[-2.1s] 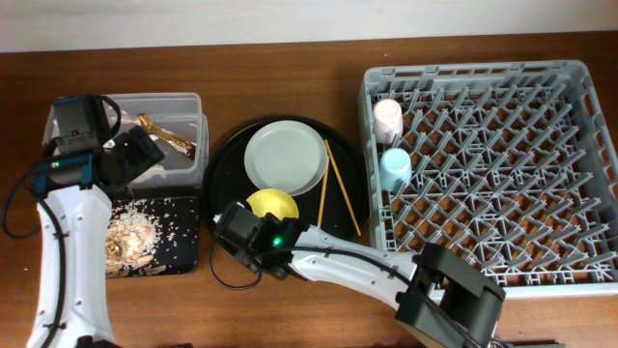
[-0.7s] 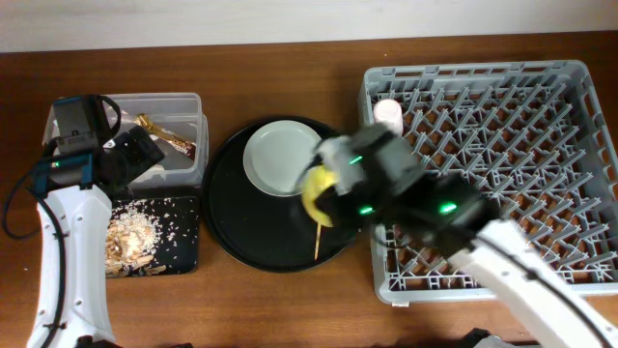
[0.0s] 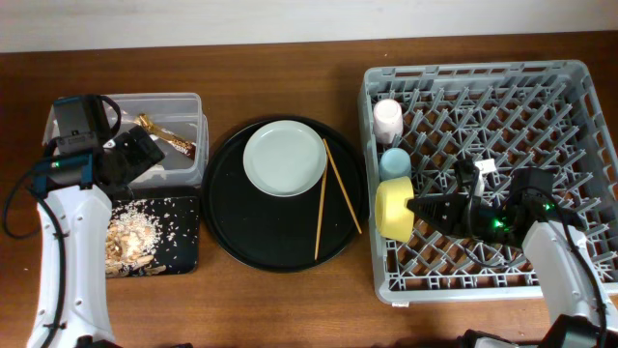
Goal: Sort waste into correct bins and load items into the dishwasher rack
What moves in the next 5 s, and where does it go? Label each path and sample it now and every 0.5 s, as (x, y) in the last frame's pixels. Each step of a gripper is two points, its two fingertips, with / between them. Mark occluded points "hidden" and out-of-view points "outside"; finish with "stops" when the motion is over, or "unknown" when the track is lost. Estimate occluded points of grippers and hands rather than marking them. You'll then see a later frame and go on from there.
yellow bowl: (395, 209) (410, 200) (416, 213) (416, 213) (416, 213) (415, 220) (414, 222) stops
robot's right gripper: (410, 204)/(410, 204) (409, 211)/(410, 212) (446, 186)/(451, 187) (415, 211)/(422, 211) (421, 188)/(427, 188) (422, 209)/(430, 210) (380, 185)/(393, 182) (373, 192)/(379, 191) (375, 198)/(379, 197) (360, 165)/(370, 163) (298, 199)/(308, 196)

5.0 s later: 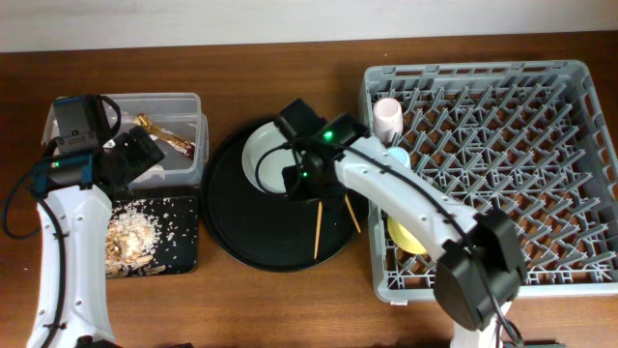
wooden chopstick: (321, 206) (321, 206) (322, 205) (395, 158) (438, 139) (436, 156) stops
wooden chopstick: (341, 186) (341, 186) (340, 186) (338, 190) (338, 190) (338, 190) (338, 190) (351, 175) (367, 155) (413, 140) (435, 146)
robot's right gripper: (298, 199)/(308, 196) (316, 210)/(323, 210) (323, 210)/(323, 210) (412, 154)/(412, 154) (433, 143)/(442, 142) (376, 153)/(388, 148) (334, 186)/(344, 181) (334, 194)/(341, 192) (338, 175)/(338, 175) (436, 138)/(437, 138) (439, 145)/(444, 145)

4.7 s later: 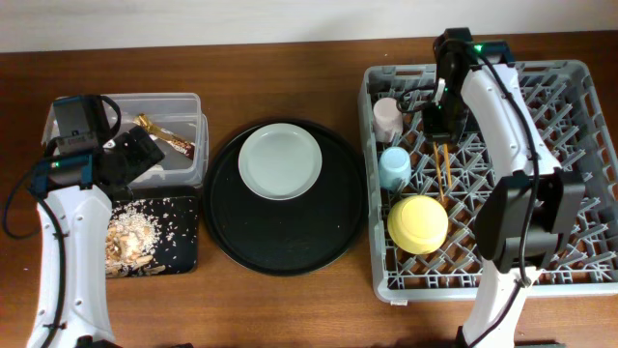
wooden chopstick: (443, 135) (429, 155) stops
pale grey plate: (280, 161) (280, 161) (280, 161) (280, 161) (280, 162) (279, 163) (333, 150) (449, 121) (455, 117) (443, 117) (443, 115)
robot's right gripper: (442, 142)/(443, 142) (437, 145)/(444, 144) (381, 133)/(390, 131) (241, 187)/(251, 177) (308, 147)/(325, 140) (307, 155)/(323, 149) (341, 117)/(341, 117) (513, 89)/(513, 89) (493, 107)/(493, 107) (461, 103)/(463, 103) (430, 104)/(462, 103)

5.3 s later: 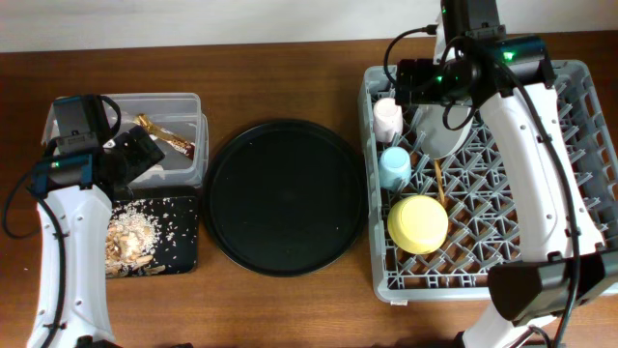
robot's left gripper: (105, 180)/(149, 149) (105, 180)/(149, 149) (105, 180)/(149, 149) (104, 179)/(148, 148) (104, 179)/(148, 148) (104, 179)/(148, 148) (97, 185)/(143, 151) (139, 237)/(181, 213) (152, 228)/(202, 218) (153, 222)/(207, 220) (141, 227)/(193, 216)
robot's right gripper: (400, 89)/(451, 90) (403, 84)/(456, 86) (548, 218)/outside (469, 193)/(514, 199) (435, 209)/(483, 210) (430, 212)/(481, 207) stops

